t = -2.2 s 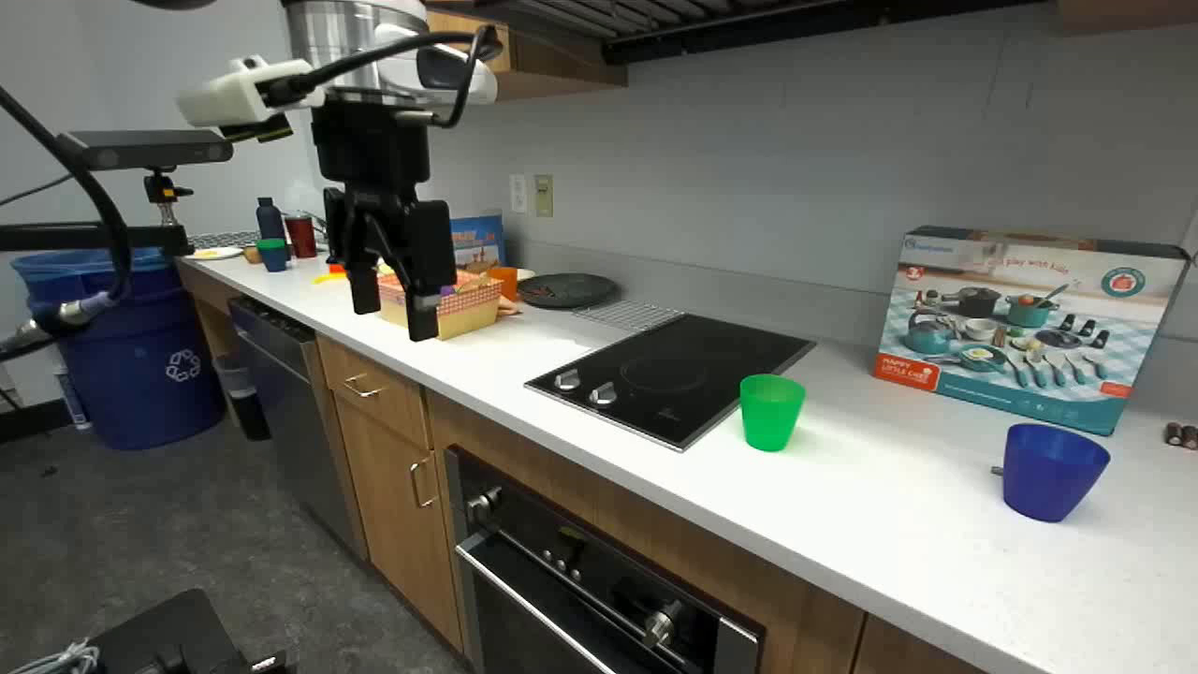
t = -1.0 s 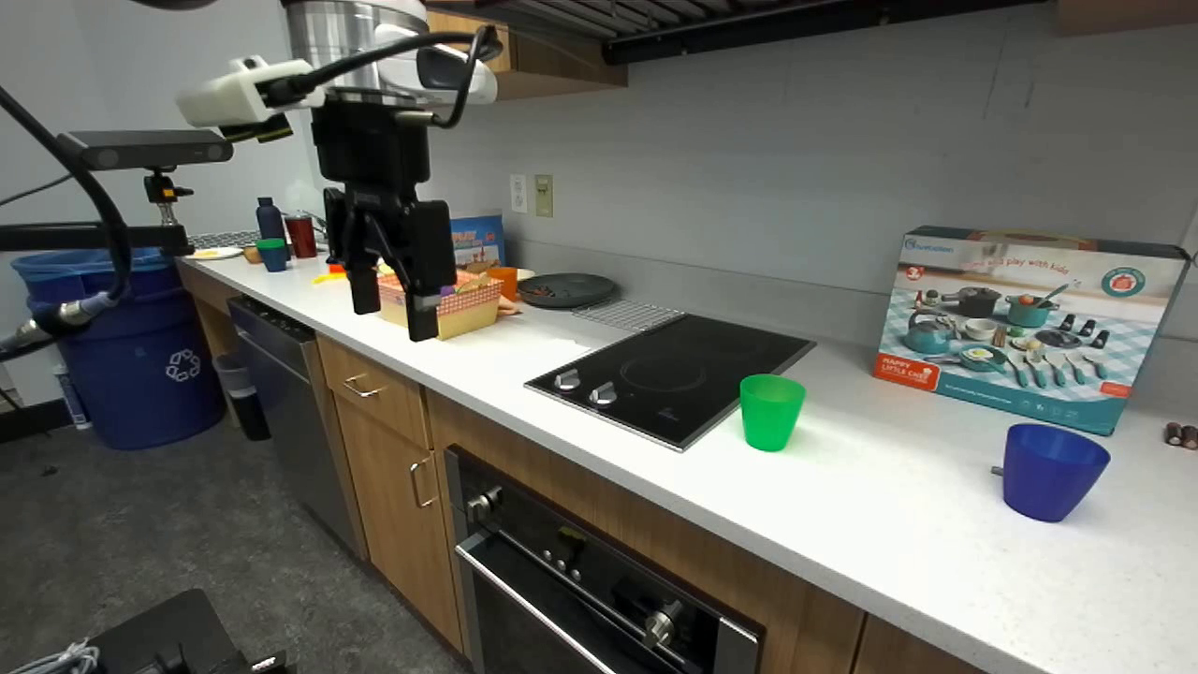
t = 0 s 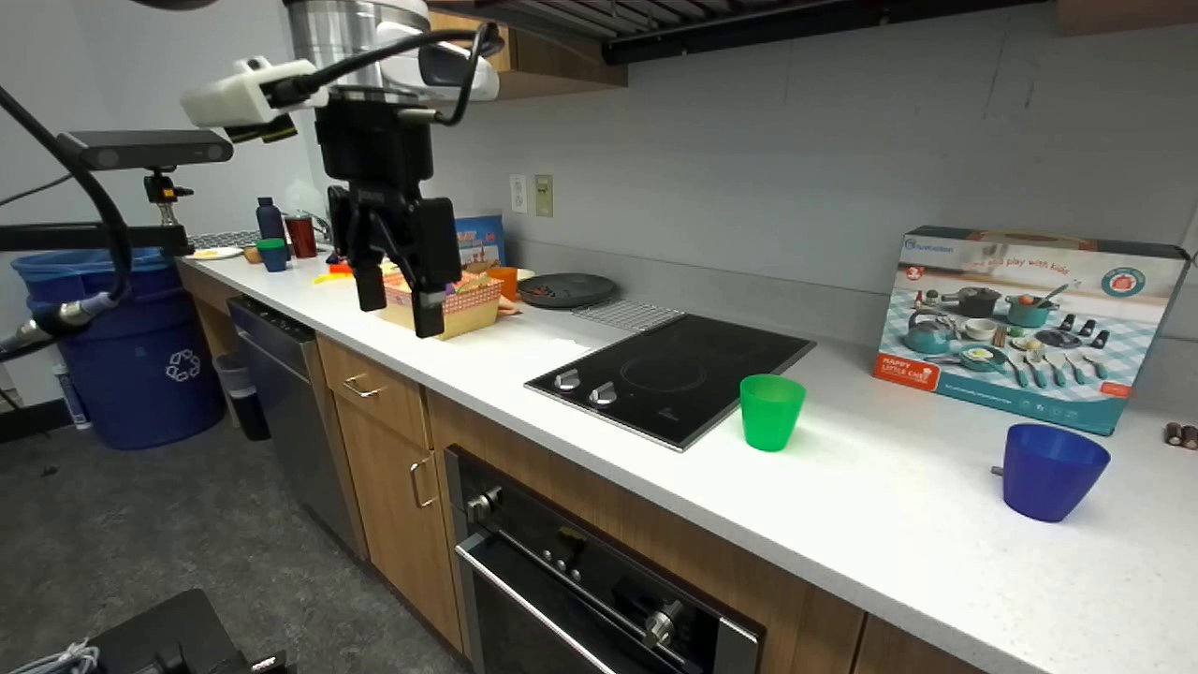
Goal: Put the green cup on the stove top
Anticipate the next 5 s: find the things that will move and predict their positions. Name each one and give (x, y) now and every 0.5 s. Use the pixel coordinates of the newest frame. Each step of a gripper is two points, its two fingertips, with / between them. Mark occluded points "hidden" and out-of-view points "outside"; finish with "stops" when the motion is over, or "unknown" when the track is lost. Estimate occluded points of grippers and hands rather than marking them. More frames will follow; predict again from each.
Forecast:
gripper: (431, 335)/(378, 312) (469, 322)/(417, 301) (503, 351)/(453, 327) (522, 364)/(474, 339) (539, 359)/(491, 335) (584, 375)/(542, 347) (656, 383)/(621, 351) (717, 397)/(687, 360) (721, 406)/(694, 367) (726, 414)/(700, 374) (775, 405)/(754, 364)

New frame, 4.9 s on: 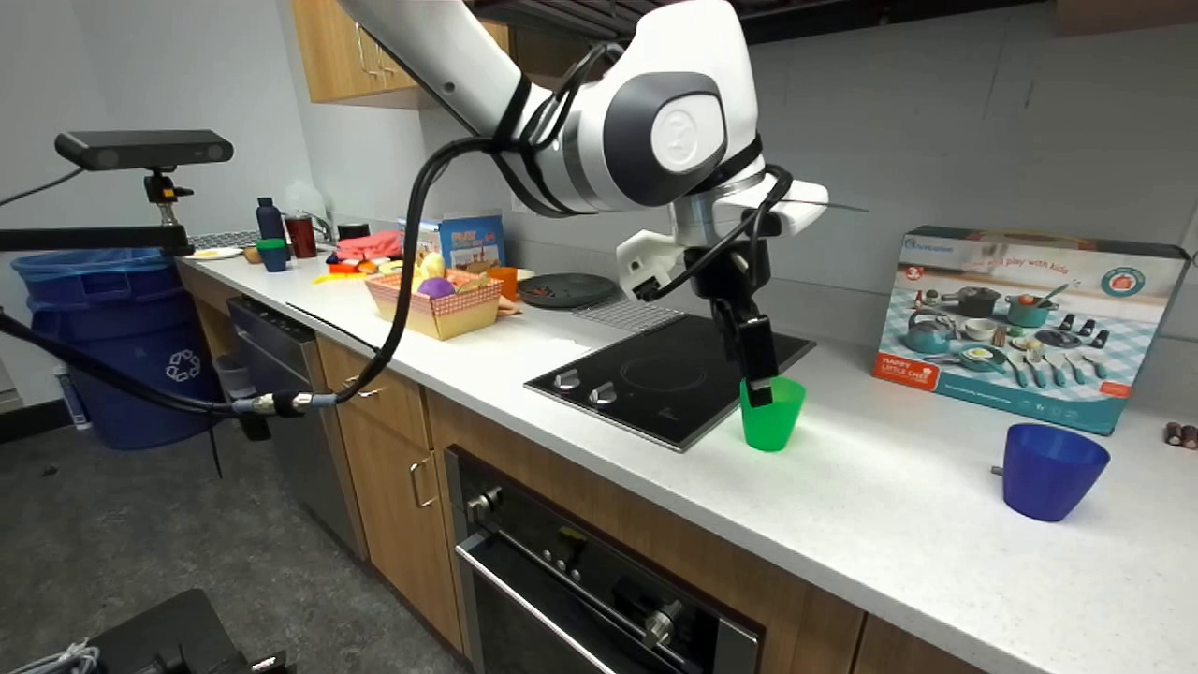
green plastic cup: (769, 412) (769, 412) (768, 412) (768, 411) (769, 410) (753, 403) (717, 386) (661, 362) (603, 347) (578, 343) (589, 345)
gripper: (762, 404)/(738, 364) (799, 416)/(783, 374) (792, 438)/(776, 398) (792, 443)/(773, 404) (779, 424)/(765, 397) (767, 406)/(765, 402) (743, 394)/(742, 392) (687, 360)/(685, 358) (611, 349)/(609, 347) (588, 346)/(586, 345) (613, 340)/(611, 339)

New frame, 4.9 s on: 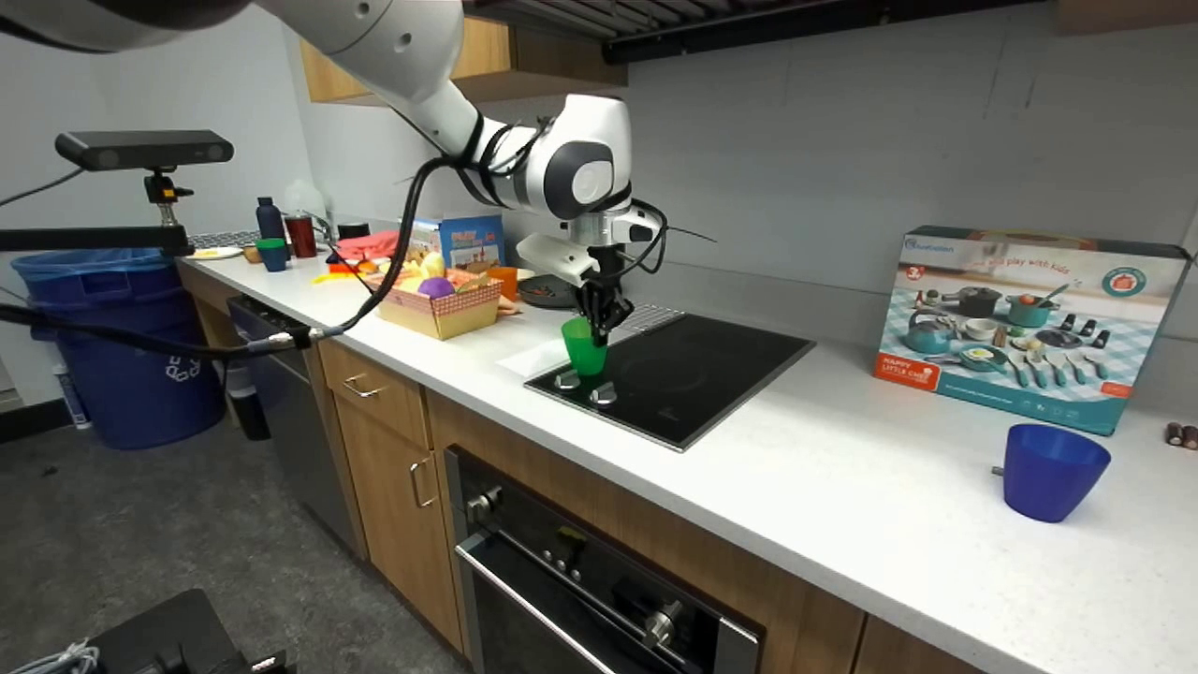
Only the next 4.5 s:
green plastic cup: (586, 344) (599, 347) (612, 349) stops
gripper: (602, 345)/(600, 344) (629, 334)/(627, 333) (636, 343)/(625, 338) (645, 346)/(614, 331) (642, 336)/(605, 318) (622, 328)/(588, 311) (596, 338)/(562, 320) (569, 341)/(533, 322) (570, 349)/(527, 327) (554, 370)/(511, 345)

